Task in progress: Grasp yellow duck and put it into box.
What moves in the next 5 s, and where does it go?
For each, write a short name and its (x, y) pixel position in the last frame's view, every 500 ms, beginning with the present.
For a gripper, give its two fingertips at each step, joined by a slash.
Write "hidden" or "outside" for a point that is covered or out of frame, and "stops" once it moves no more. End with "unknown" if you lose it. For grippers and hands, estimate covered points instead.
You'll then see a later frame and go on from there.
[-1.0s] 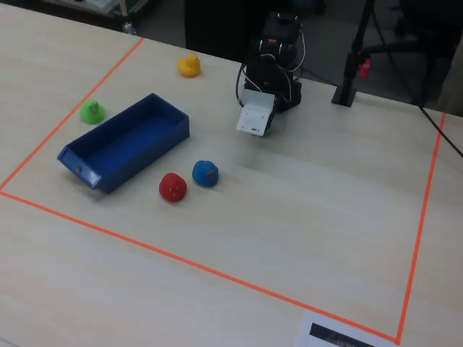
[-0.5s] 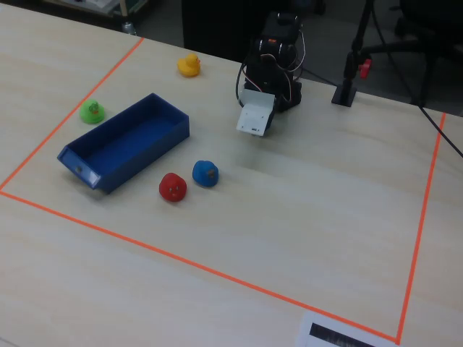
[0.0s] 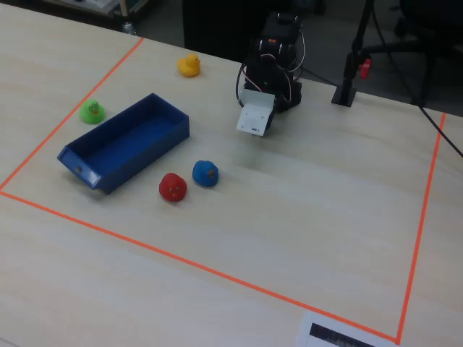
black robot gripper: (255, 134)/(261, 136) (255, 134)/(261, 136) (255, 134)/(261, 136) (255, 134)/(261, 136) (219, 108)/(225, 109) outside (190, 42)/(203, 34) (191, 62)/(212, 53) (177, 61)/(205, 54) (181, 71)/(207, 60) (186, 70)/(198, 59)

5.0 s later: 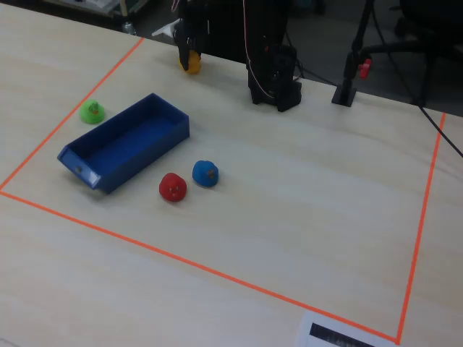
yellow rubber duck: (190, 63) (184, 50) (164, 76) (145, 103) (110, 141) (122, 148) (136, 142) (128, 142) (125, 145) (122, 148) (120, 150)
black robot gripper: (186, 70)/(198, 59) (178, 55)/(191, 48) (162, 83)/(171, 75) (147, 111)/(151, 102) (113, 130)/(111, 120) (90, 106)/(89, 101) (176, 78)/(174, 75) (239, 109)/(244, 109) (250, 126)/(257, 128) (251, 132)/(257, 134) (251, 132)/(257, 134)

